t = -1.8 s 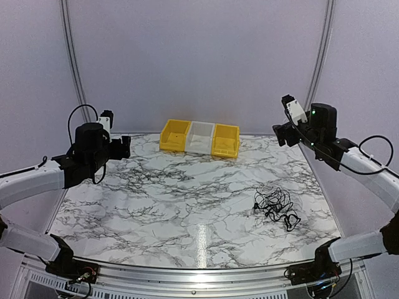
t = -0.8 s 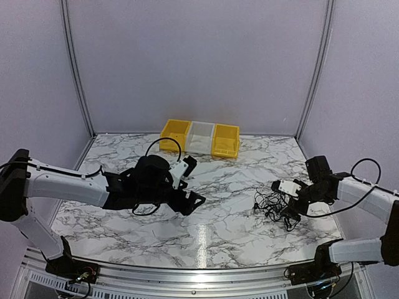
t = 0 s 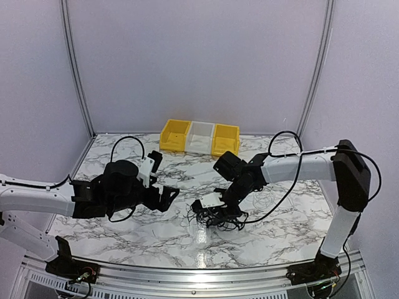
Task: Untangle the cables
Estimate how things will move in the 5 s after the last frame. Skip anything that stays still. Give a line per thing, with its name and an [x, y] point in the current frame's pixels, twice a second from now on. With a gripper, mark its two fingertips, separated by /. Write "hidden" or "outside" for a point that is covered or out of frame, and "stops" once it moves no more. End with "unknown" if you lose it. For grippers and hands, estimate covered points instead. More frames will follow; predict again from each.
thin white cable: [263, 200] [263, 200] [265, 201] [243, 207] [237, 207] [236, 207] [235, 207] [231, 206] [229, 204] [228, 203] [226, 199]
robot's left gripper: [156, 180]/[178, 191] [172, 155]/[194, 164] [190, 175]/[208, 182] [187, 167]/[205, 174] [184, 171]/[203, 178] [189, 182]/[207, 188] [191, 182]/[208, 187] [188, 181]/[207, 185] [188, 184]/[207, 186] [196, 190]/[211, 190] [202, 191]/[217, 189]
robot's right gripper: [214, 224]/[211, 214] [255, 192]/[256, 179] [267, 204]/[272, 192] [231, 203]/[231, 202] [234, 206]/[234, 195] [237, 197]/[238, 187] [229, 202]/[229, 193] [224, 201]/[224, 200] [221, 190]/[221, 189] stops

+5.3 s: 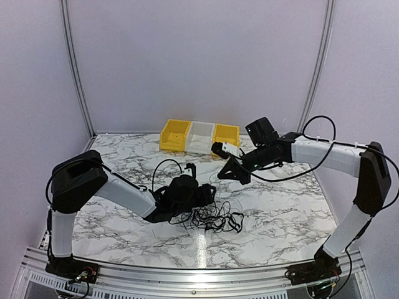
thin white cable: [223, 196] [221, 165] [219, 134] [215, 129] [216, 122] [221, 124] [221, 133] [222, 127] [225, 121] [224, 135] [225, 139]
thin white cable: [211, 213] [204, 211] [196, 209] [181, 209] [179, 212] [185, 216] stops
robot's left gripper: [202, 193]/[215, 190] [203, 197]/[212, 194] [202, 199]/[210, 197] [173, 198]/[187, 196] [164, 187]/[182, 190] [150, 193]/[169, 202] [165, 196]/[181, 208] [153, 203]/[171, 210] [144, 202]/[164, 208] [145, 202]/[165, 208] [147, 201]/[167, 207]
robot's right gripper: [218, 177]/[218, 177] [216, 134]/[216, 134] [230, 67]/[230, 67] [220, 109]/[220, 109] [222, 105]/[222, 105] [240, 90]/[241, 90] [229, 122]/[229, 122] [231, 113]/[231, 113] [234, 110]/[234, 110] [233, 130]/[234, 130] [235, 131]/[235, 130]

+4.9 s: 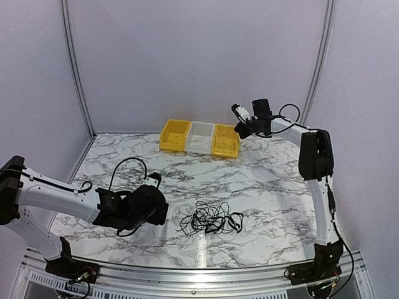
thin white cable: [186, 217] [186, 217] [186, 217] [186, 217] [186, 217] [187, 216] [191, 215] [194, 209] [201, 189] [215, 140] [222, 108]
robot's left gripper: [147, 201]/[167, 208] [146, 200]/[166, 206] [159, 197]/[178, 203] [163, 204]/[180, 211] [161, 209]/[171, 210] [174, 215]/[177, 215] [182, 197]/[182, 197] [179, 194]/[184, 197] [198, 191]/[202, 192] [203, 204]/[205, 204] [192, 206]/[199, 206]
robot's right gripper: [235, 130]/[235, 130] [236, 132]/[242, 129] [241, 152]/[245, 146] [224, 206]/[224, 197] [193, 201]/[193, 195] [192, 202]/[192, 196] [190, 200]/[190, 188] [188, 187]/[188, 187] [189, 167]/[189, 167] [213, 78]/[213, 78] [221, 56]/[221, 56]

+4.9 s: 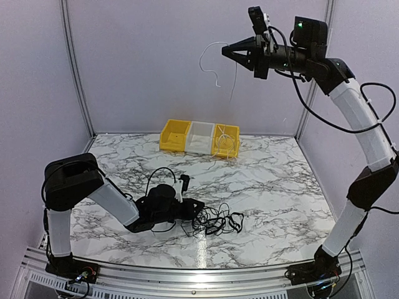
thin white cable: [224, 102] [213, 127] [202, 137] [200, 136] [209, 120] [223, 95] [224, 109] [222, 124] [223, 132] [224, 143] [224, 144]
robot's left gripper: [201, 206]/[204, 206] [172, 181]/[187, 182] [186, 185]/[198, 192] [198, 183]/[207, 188] [202, 194]/[202, 194] [192, 201]/[192, 201] [175, 205]/[196, 211] [153, 207]/[177, 213] [144, 207]/[168, 211] [145, 207]/[169, 209] [148, 206]/[171, 210]
robot's right gripper: [222, 52]/[222, 52] [210, 99]/[210, 99] [198, 112]/[198, 112] [197, 113]/[197, 113] [217, 65]/[217, 65] [230, 56]/[230, 56] [226, 85]/[226, 85] [227, 105]/[227, 105] [229, 113]/[229, 113] [228, 132]/[228, 131] [228, 130]/[237, 121]

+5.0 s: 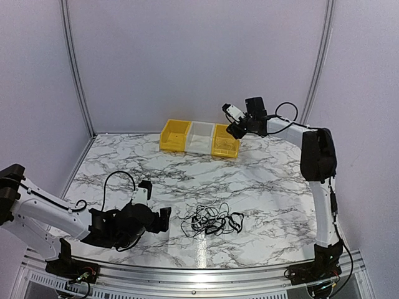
thin white cable: [202, 217] [202, 217] [202, 217] [201, 217] [199, 217] [198, 217] [188, 209] [195, 211] [198, 212] [196, 215] [196, 215]
robot's left gripper: [148, 206]/[171, 210] [159, 209]/[173, 211] [140, 220]/[159, 218] [134, 217]/[151, 214] [135, 217]/[152, 214] [136, 215]/[152, 212] [159, 207]/[176, 210] [195, 200]/[202, 202] [202, 205]/[202, 205] [193, 213]/[193, 213] [191, 213]/[191, 213]
robot's right gripper: [228, 131]/[236, 123] [221, 153]/[226, 142] [192, 224]/[188, 209] [185, 223]/[184, 216] [183, 220]/[183, 213] [183, 217]/[183, 217] [184, 191]/[184, 190] [193, 190]/[193, 190] [203, 169]/[203, 169] [206, 164]/[206, 164] [215, 174]/[215, 170]

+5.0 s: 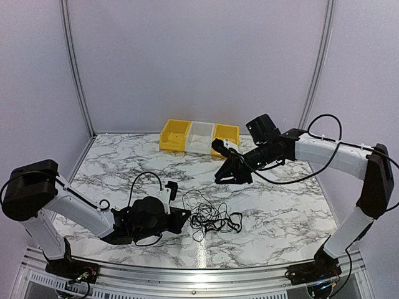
thin white cable: [196, 215] [192, 216] [192, 216] [192, 216] [191, 206] [208, 183] [214, 166] [224, 104] [229, 117] [229, 125] [227, 134]
robot's left gripper: [190, 213]/[191, 213] [158, 208]/[172, 207] [142, 215]/[155, 213] [138, 216]/[152, 214] [146, 209]/[159, 208] [178, 197]/[193, 200] [208, 202]/[217, 203] [208, 201]/[218, 202] [195, 174]/[208, 176] [172, 183]/[186, 185] [169, 186]/[184, 188]
robot's right gripper: [216, 181]/[216, 177] [192, 202]/[193, 198] [184, 207]/[186, 201] [185, 213]/[186, 211] [182, 189]/[182, 188] [203, 168]/[203, 168] [209, 143]/[209, 143] [220, 84]/[220, 83] [225, 98]/[225, 98] [230, 105]/[230, 105] [235, 128]/[235, 128]

